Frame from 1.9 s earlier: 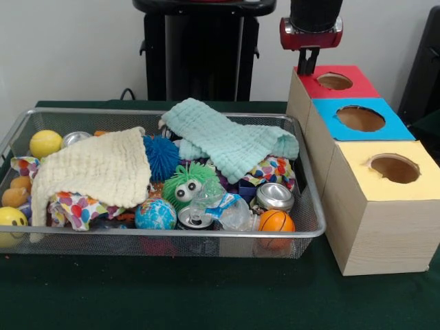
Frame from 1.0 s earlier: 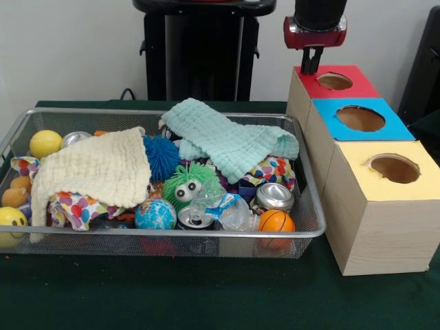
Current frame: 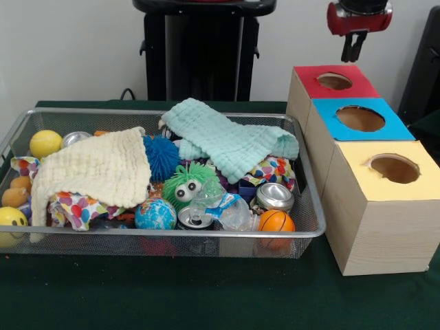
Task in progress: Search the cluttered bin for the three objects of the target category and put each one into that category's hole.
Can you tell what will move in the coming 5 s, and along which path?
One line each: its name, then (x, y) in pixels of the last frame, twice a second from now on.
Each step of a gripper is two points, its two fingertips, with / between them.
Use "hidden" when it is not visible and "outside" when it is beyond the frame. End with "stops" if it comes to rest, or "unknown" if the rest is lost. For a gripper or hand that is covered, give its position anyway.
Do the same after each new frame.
gripper: (348, 63)/(348, 63) (325, 75)/(325, 75) (317, 92)/(317, 92) (317, 93)/(317, 93) (317, 93)/(317, 93) (329, 77)/(329, 77) (372, 10)/(372, 10) outside (336, 29)/(336, 29) (293, 84)/(293, 84) (265, 110)/(265, 110)

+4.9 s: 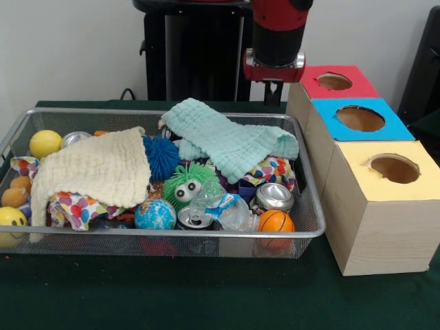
gripper: (269, 108)/(269, 108) (265, 116)/(265, 116) (269, 124)/(269, 124) (269, 123)/(269, 123) (270, 118)/(270, 118) (274, 102)/(274, 102) (275, 92)/(275, 92) (277, 113)/(277, 113) (282, 143)/(282, 143) (276, 168)/(276, 168) (274, 171)/(274, 171)

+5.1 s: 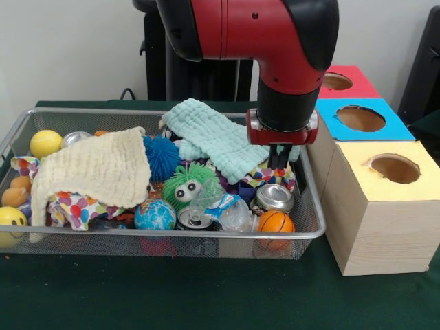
crushed clear plastic bottle: (224, 209) (224, 209) (224, 209) (224, 209) (224, 209) (224, 209) (224, 209) (235, 209) (243, 209) stops
gripper: (275, 171)/(275, 171) (274, 162)/(274, 162) (270, 175)/(270, 175) (270, 186)/(270, 186) (254, 181)/(254, 181) (211, 163)/(211, 163) (191, 173)/(191, 173) (210, 183)/(210, 183) (220, 189)/(220, 189) (201, 186)/(201, 186) (162, 177)/(162, 177)

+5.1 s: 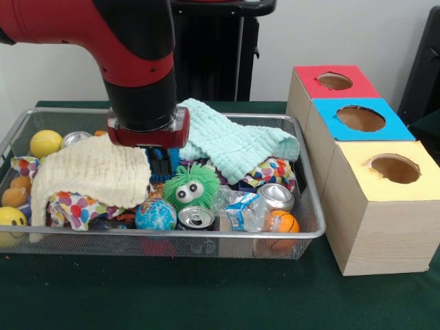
cream cloth: (93, 173) (93, 173) (93, 173) (93, 173) (93, 173) (93, 173) (94, 175) (96, 181) (96, 184) (95, 182) (94, 180)
gripper: (160, 177)/(160, 177) (162, 177)/(162, 177) (165, 182)/(165, 182) (152, 159)/(152, 159) (108, 130)/(108, 130) (82, 140)/(82, 140) (111, 160)/(111, 160) (132, 179)/(132, 179) (132, 192)/(132, 192) (123, 181)/(123, 181) (97, 150)/(97, 150)

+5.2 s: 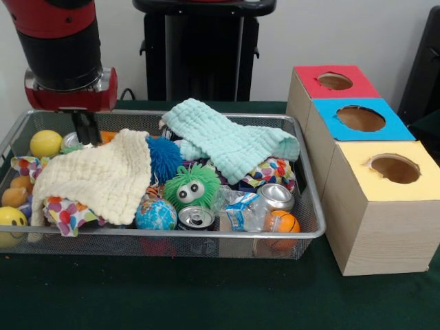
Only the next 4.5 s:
gripper: (87, 146)/(87, 146) (97, 165)/(97, 165) (132, 198)/(132, 198) (146, 225)/(146, 225) (125, 226)/(125, 226) (113, 219)/(113, 219) (89, 207)/(89, 207) (66, 196)/(66, 196) (73, 176)/(73, 176) (99, 153)/(99, 153)

